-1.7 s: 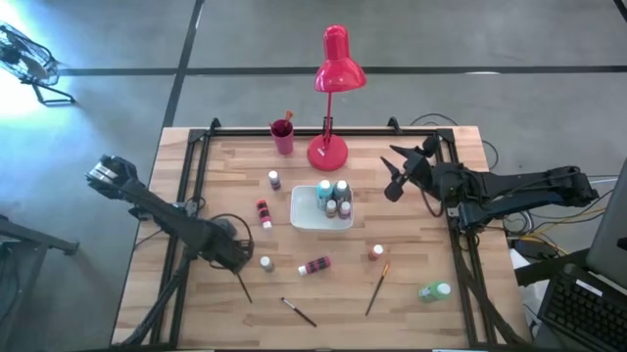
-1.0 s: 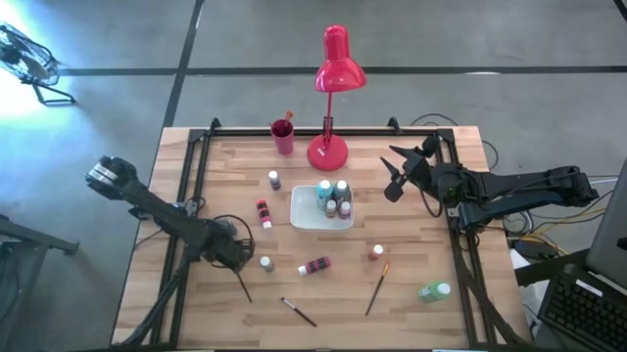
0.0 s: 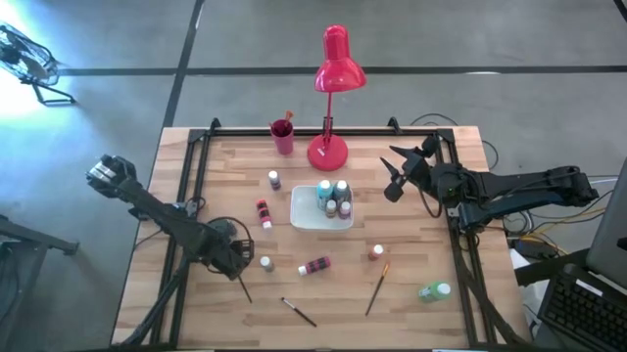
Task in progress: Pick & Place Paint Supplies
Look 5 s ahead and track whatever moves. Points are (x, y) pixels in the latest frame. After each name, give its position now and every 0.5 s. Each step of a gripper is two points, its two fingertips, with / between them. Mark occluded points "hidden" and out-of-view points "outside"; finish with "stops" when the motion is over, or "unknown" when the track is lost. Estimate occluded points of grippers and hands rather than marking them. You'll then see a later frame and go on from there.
thin dark paintbrush: (241, 281) (241, 281) (241, 281) (236, 285) (231, 289) (234, 283) (238, 258) (250, 211) (264, 159) (271, 147) (279, 134)
robot's left gripper: (227, 254)/(238, 254) (224, 260)/(236, 260) (224, 261)/(236, 261) (225, 260)/(229, 260) (228, 264)/(229, 264) (238, 261)/(238, 261) (245, 241)/(245, 241) (249, 181)/(249, 181) (277, 131)/(277, 131) (277, 104)/(277, 104) (282, 106)/(282, 106)

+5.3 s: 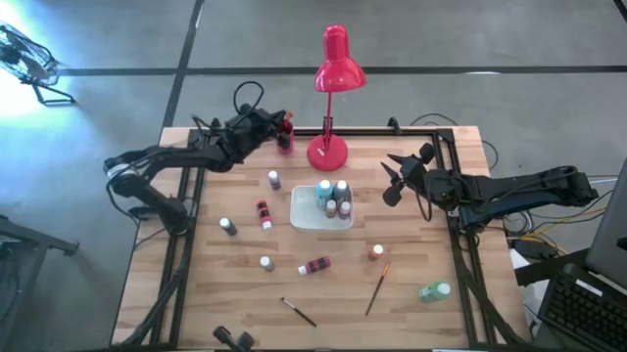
robot's left gripper: (284, 112)/(284, 112) (281, 121)/(281, 121) (279, 120)/(281, 122) (277, 115)/(283, 120) (273, 117)/(278, 124) (261, 158)/(264, 167) (263, 169)/(266, 177) (279, 164)/(282, 172) (283, 156)/(287, 165) (285, 147)/(289, 157) (285, 147)/(289, 157)
robot's right gripper: (381, 163)/(387, 156) (382, 162)/(386, 157) (382, 162)/(386, 157) (381, 163)/(387, 156) (381, 164)/(387, 155) (381, 163)/(386, 157) (381, 164)/(386, 157) (398, 196)/(401, 188) (414, 240)/(420, 231) (445, 278)/(455, 272) (450, 309)/(464, 300)

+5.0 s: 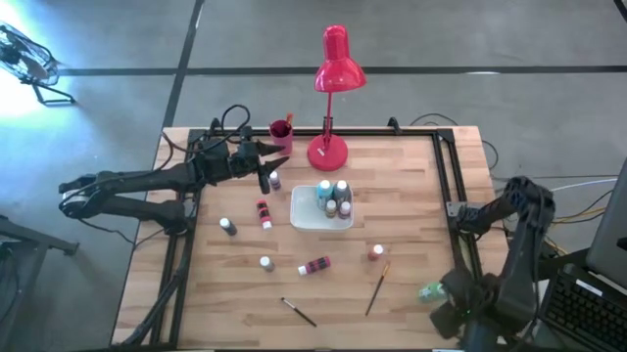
large green paint bottle: (434, 292) (434, 292) (434, 292) (432, 287) (425, 279) (417, 276) (418, 269) (407, 244) (371, 233) (340, 223) (331, 216)
robot's left gripper: (285, 147)/(289, 157) (289, 149)/(292, 158) (292, 149)/(295, 158) (292, 149)/(295, 158) (292, 149)/(295, 158) (292, 149)/(295, 158) (292, 149)/(295, 158) (296, 157)/(297, 166) (298, 183)/(295, 193) (305, 204)/(301, 215) (327, 202)/(324, 213)
robot's right gripper: (450, 309)/(464, 300) (438, 316)/(458, 303) (435, 304)/(455, 291) (426, 297)/(443, 285) (415, 287)/(429, 278) (405, 277)/(419, 267) (405, 272)/(414, 265) (399, 240)/(407, 231) (359, 236)/(362, 223) (334, 225)/(334, 213) (324, 226)/(324, 214)

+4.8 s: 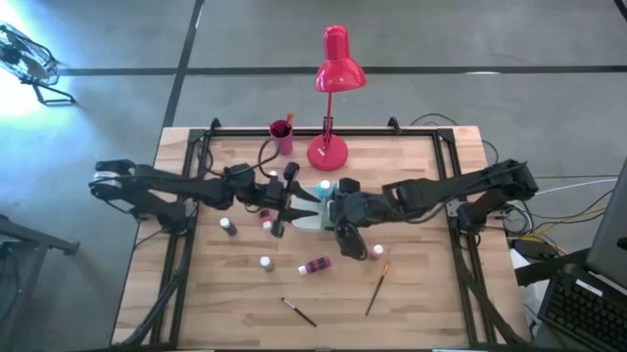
large green paint bottle: (331, 215) (330, 218) (327, 215) (324, 212) (322, 210) (320, 208) (313, 203) (308, 201) (306, 198) (305, 195) (304, 191)
robot's left gripper: (321, 201)/(318, 213) (332, 207)/(329, 219) (330, 212)/(326, 224) (332, 208)/(326, 226) (339, 205)/(334, 222) (336, 206)/(334, 215) (318, 188)/(317, 197) (312, 188)/(312, 197) (311, 184)/(311, 193) (310, 177)/(310, 185) (308, 174)/(308, 182)
robot's right gripper: (327, 227)/(327, 215) (324, 227)/(324, 215) (323, 225)/(323, 213) (322, 220)/(322, 208) (321, 219)/(322, 207) (322, 220)/(323, 208) (346, 218)/(349, 198) (389, 174)/(399, 162) (402, 166)/(410, 158) (399, 161)/(405, 155) (399, 161)/(402, 158)

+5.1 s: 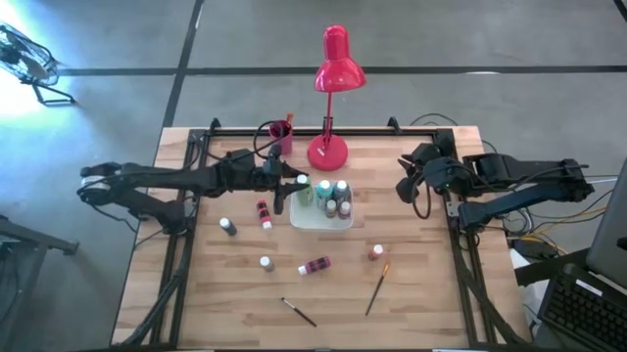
robot's left gripper: (308, 175)/(309, 183) (313, 177)/(313, 184) (316, 179)/(316, 187) (318, 181)/(318, 189) (316, 177)/(317, 191) (301, 163)/(302, 179) (284, 165)/(285, 181) stops
robot's right gripper: (399, 160)/(402, 157) (397, 161)/(402, 155) (396, 162)/(404, 153) (395, 164)/(404, 154) (396, 163)/(403, 156) (391, 182)/(394, 176) (387, 238)/(389, 233) (383, 252)/(386, 241) (392, 261)/(399, 250) (384, 263)/(390, 248) (370, 259)/(379, 244)

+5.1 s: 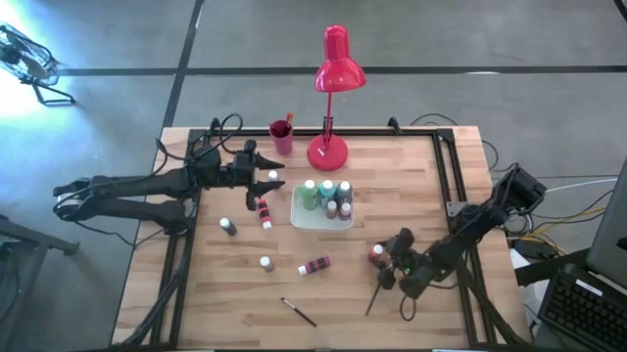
small red-orange paint bottle: (375, 252) (375, 252) (359, 230) (354, 222) (353, 220) (352, 218) (350, 215) (341, 205) (330, 201) (318, 207) (316, 209)
robot's left gripper: (284, 166)/(285, 182) (286, 168)/(287, 183) (311, 183)/(309, 198) (339, 201)/(336, 215) (353, 206)/(349, 220) (356, 206)/(352, 220) (359, 207)/(356, 220) (355, 202)/(354, 211) (327, 194)/(329, 202) (315, 200)/(317, 208) (320, 199)/(322, 207)
robot's right gripper: (368, 258)/(376, 244) (368, 254)/(370, 249) (352, 234)/(353, 227) (346, 224)/(348, 217) (344, 218)/(345, 211) (342, 217)/(343, 210) (342, 217)/(343, 210) (343, 219)/(346, 207) (372, 210)/(381, 196) (388, 182)/(399, 172) (389, 184)/(401, 173)

